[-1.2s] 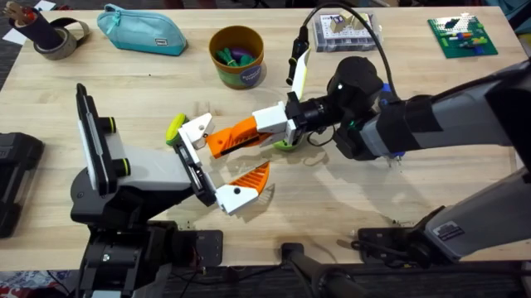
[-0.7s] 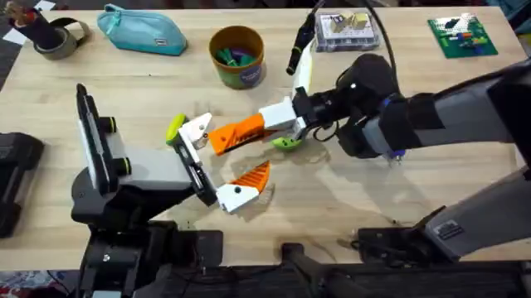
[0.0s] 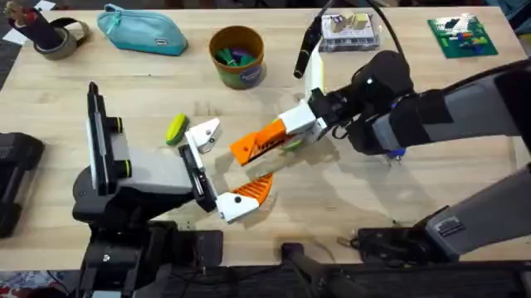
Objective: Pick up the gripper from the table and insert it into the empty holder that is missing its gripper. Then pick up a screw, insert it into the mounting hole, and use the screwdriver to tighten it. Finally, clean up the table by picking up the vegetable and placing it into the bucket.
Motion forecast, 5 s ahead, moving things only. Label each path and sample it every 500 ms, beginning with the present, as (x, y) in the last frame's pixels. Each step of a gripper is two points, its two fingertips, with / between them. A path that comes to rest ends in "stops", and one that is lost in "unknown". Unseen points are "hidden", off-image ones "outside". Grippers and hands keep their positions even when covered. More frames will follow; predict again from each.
orange gripper finger: (260, 145) (253, 145) (247, 145) (245, 144) (244, 143) (243, 141) (241, 138) (237, 136) (234, 135) stops
robot's right gripper: (260, 143)/(260, 143) (247, 145)/(247, 145) (243, 145)/(243, 145) (242, 143)/(242, 143) (241, 141)/(241, 141) (240, 139)/(240, 139) (239, 134)/(239, 134) (234, 133)/(234, 133) (227, 136)/(227, 136) (224, 133)/(224, 133) (225, 130)/(225, 130)

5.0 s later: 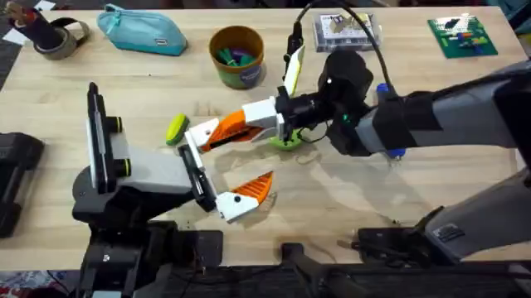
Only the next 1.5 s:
robot's right gripper: (225, 130)/(225, 130) (223, 132)/(223, 132) (219, 126)/(225, 138) (219, 118)/(229, 138)

